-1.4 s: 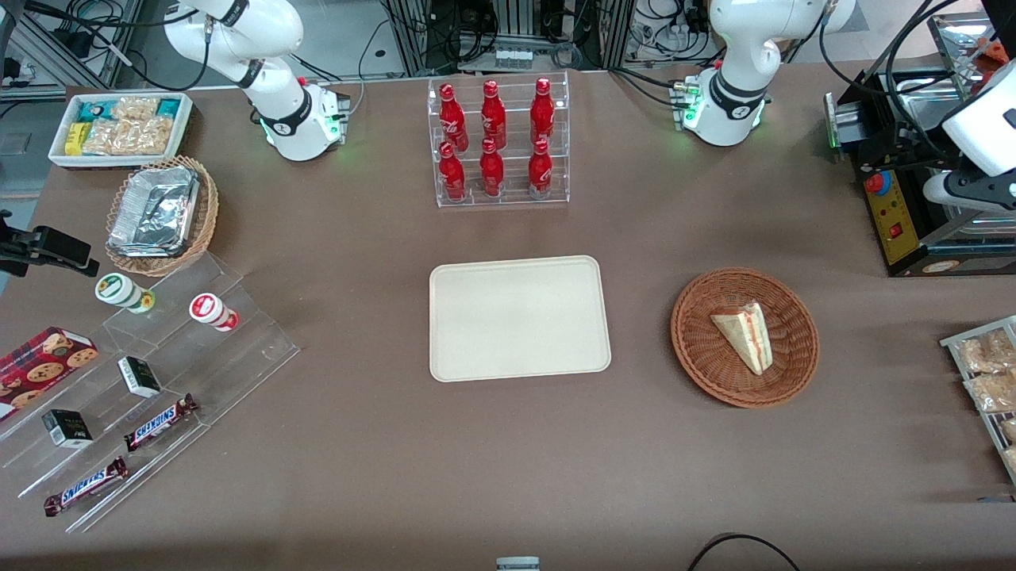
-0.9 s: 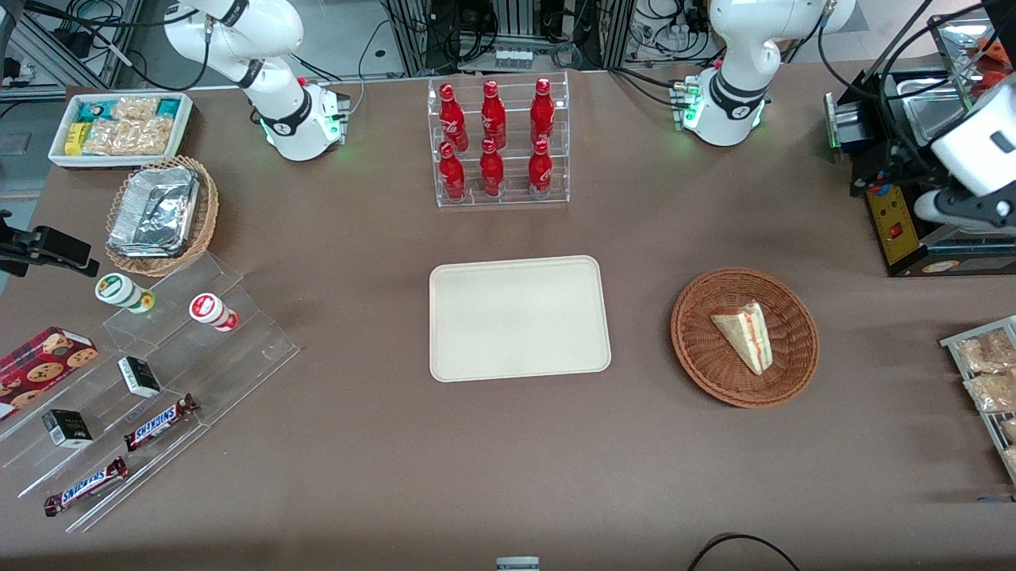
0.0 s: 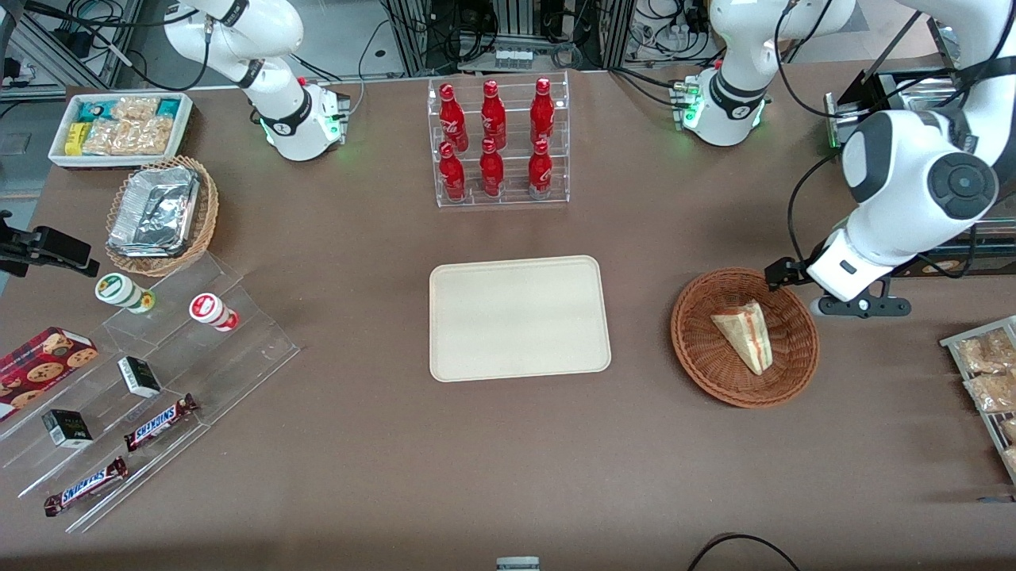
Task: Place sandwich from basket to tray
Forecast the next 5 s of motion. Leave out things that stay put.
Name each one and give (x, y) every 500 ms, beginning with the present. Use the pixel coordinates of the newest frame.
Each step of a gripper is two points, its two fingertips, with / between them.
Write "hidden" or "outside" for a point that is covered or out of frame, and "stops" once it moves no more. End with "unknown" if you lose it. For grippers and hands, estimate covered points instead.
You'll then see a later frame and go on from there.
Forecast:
wrapped triangular sandwich: (745, 335) (745, 335) (745, 335) (745, 335) (748, 333) (755, 329) (751, 325) hidden hidden (531, 320) (526, 320)
gripper: (773, 288)/(823, 288) (745, 311)/(782, 287) (738, 316)/(772, 290) (731, 331)/(763, 305) (732, 331)/(758, 310) (746, 319)/(755, 311) (738, 307)/(745, 304) (647, 303)/(655, 302) (553, 304)/(560, 303) (525, 303)/(532, 301) (521, 305)/(528, 303)

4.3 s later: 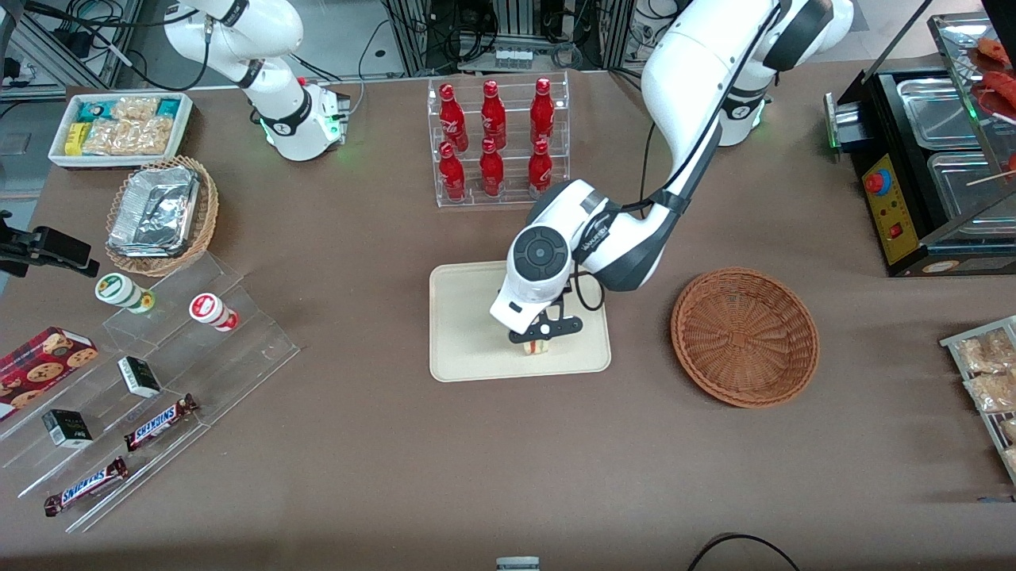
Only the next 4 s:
gripper: (530, 301)/(537, 299) (523, 304)/(529, 302) (517, 303)/(523, 301) (499, 310)/(530, 302) (504, 297)/(554, 288) (577, 320)/(629, 314) (677, 315)/(732, 314) (728, 286)/(785, 285) (778, 260)/(838, 260)

